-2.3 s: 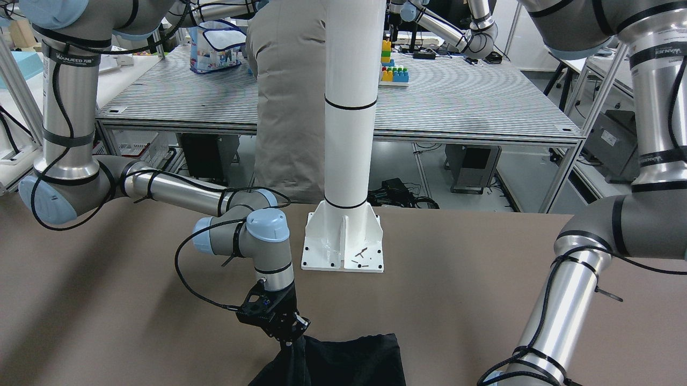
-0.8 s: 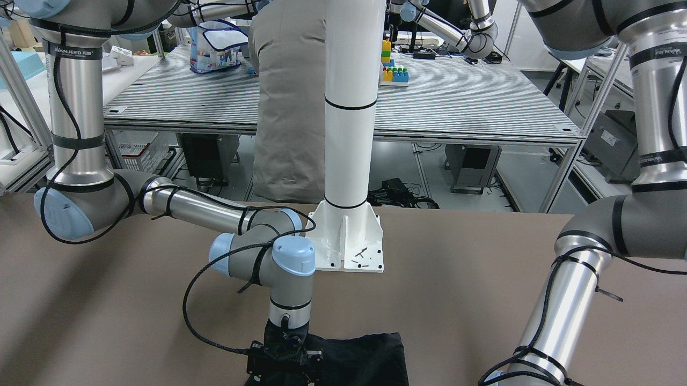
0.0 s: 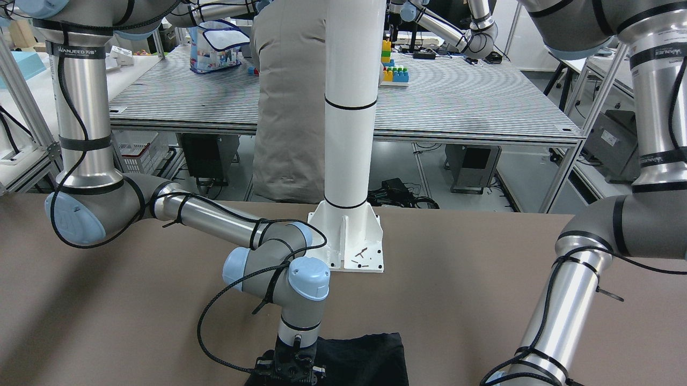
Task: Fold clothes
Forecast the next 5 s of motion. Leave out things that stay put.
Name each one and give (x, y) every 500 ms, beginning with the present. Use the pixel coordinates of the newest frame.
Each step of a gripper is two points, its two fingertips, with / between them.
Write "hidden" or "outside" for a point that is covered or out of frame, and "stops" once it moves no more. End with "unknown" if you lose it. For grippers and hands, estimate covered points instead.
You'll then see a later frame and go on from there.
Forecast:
black garment: (332, 362) (332, 362) (332, 362) (331, 362) (323, 360) (315, 359) stops
left gripper: (270, 381)/(299, 385) (283, 377)/(312, 381) (295, 376)/(324, 380) (299, 379)/(330, 384) (275, 379)/(304, 382) (251, 378)/(278, 380) (245, 366)/(273, 368) (246, 350)/(276, 353) (251, 352)/(283, 355) (257, 359)/(290, 360) (225, 360)/(263, 362)

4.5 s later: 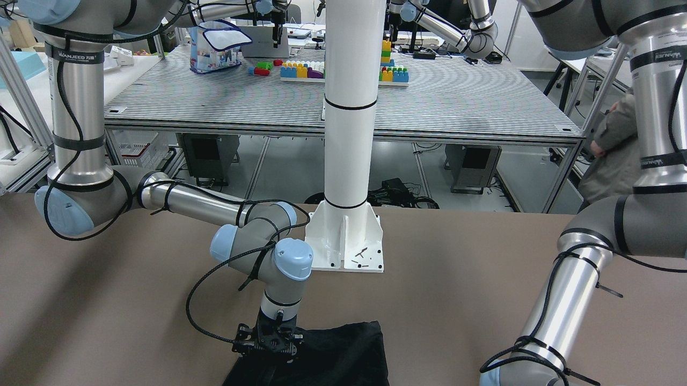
left gripper: (258, 359)/(291, 360) (223, 359)/(262, 361) (208, 356)/(251, 357) (221, 359)/(265, 359) outside outside outside outside outside outside outside

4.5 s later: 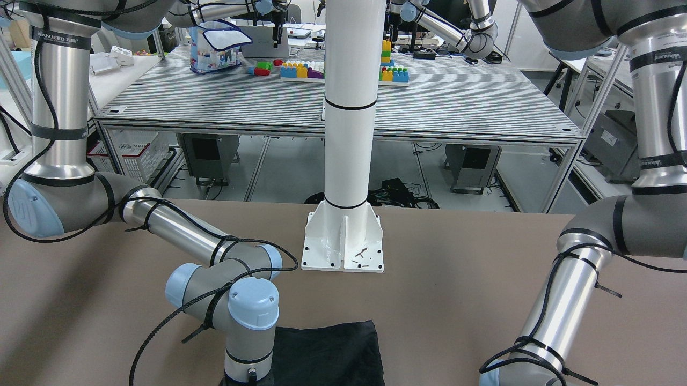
black garment: (307, 357) (307, 357) (307, 357) (298, 358) (274, 362) (266, 363) stops

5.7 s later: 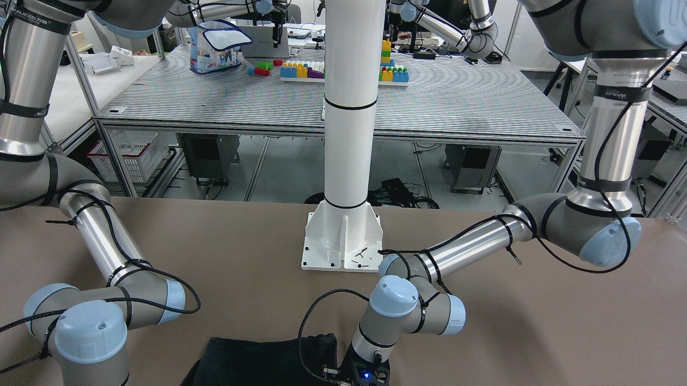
black garment: (266, 363) (279, 363) (292, 362) (305, 361) stops
right gripper: outside outside outside outside outside outside (365, 342)/(391, 349) (366, 343)/(385, 349) (368, 342)/(379, 346) stops

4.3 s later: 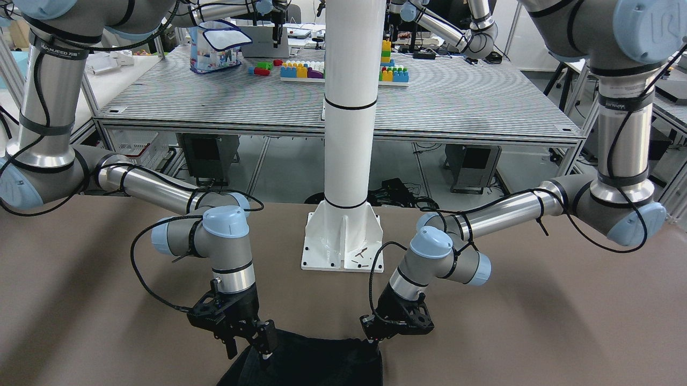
black garment: (306, 361) (306, 361) (306, 361) (306, 361) (306, 360) (309, 350) (307, 346) (295, 356) (286, 367) (281, 378) (272, 379)
left gripper: (232, 358)/(266, 358) (237, 354)/(265, 356) (242, 351)/(264, 354) (247, 348)/(263, 352) (255, 345)/(261, 346) (262, 317)/(268, 319) (262, 303)/(268, 305) (243, 326)/(249, 328) (231, 341)/(237, 343) outside outside
right gripper: (369, 341)/(375, 343) (370, 342)/(376, 345) (372, 344)/(377, 346) (372, 345)/(378, 347) (372, 341)/(378, 343) (372, 313)/(378, 315) (370, 302)/(376, 304) (361, 340)/(367, 342) (354, 365)/(361, 367) outside outside

